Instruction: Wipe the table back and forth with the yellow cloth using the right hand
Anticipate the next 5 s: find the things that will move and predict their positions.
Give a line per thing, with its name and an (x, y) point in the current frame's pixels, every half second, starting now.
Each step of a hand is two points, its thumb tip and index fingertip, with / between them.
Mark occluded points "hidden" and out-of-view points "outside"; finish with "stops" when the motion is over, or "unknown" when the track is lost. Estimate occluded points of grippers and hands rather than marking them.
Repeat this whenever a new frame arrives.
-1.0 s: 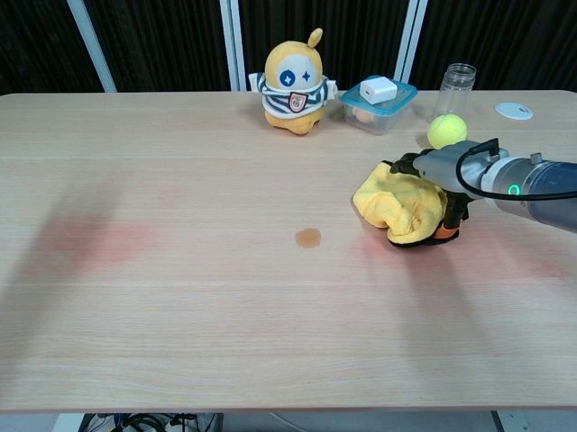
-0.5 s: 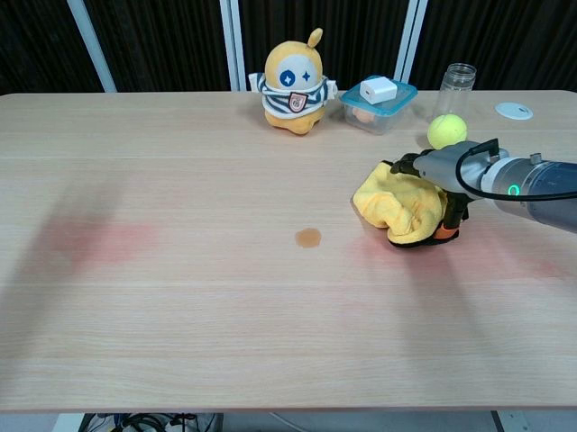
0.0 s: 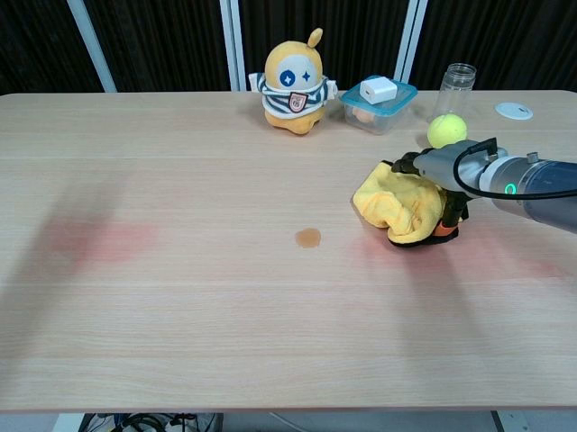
yellow cloth with black trim: (406, 203) (402, 200) (399, 205) (382, 205) (343, 228) (320, 233) (298, 242) (349, 224) (347, 229) (294, 252) (283, 251)
right robot hand: (435, 234)/(393, 170) (430, 233)/(388, 176) (414, 217)/(389, 183) (392, 216)/(370, 183) (356, 241)/(334, 207) (333, 247)/(314, 213) (312, 258)/(294, 222) (362, 239)/(346, 205) (360, 245)/(343, 210) (310, 269)/(291, 232) (299, 269)/(280, 231)

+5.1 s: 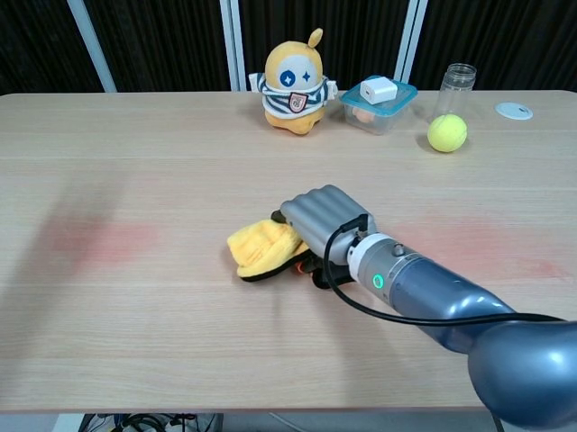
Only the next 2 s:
yellow cloth with black trim: (282, 250) (369, 216) (417, 199) (444, 200) (463, 201)
right robot hand: (298, 267)/(279, 230) (382, 232)/(366, 200) (432, 217)/(416, 183) (460, 219)/(439, 180) (478, 219)/(452, 176)

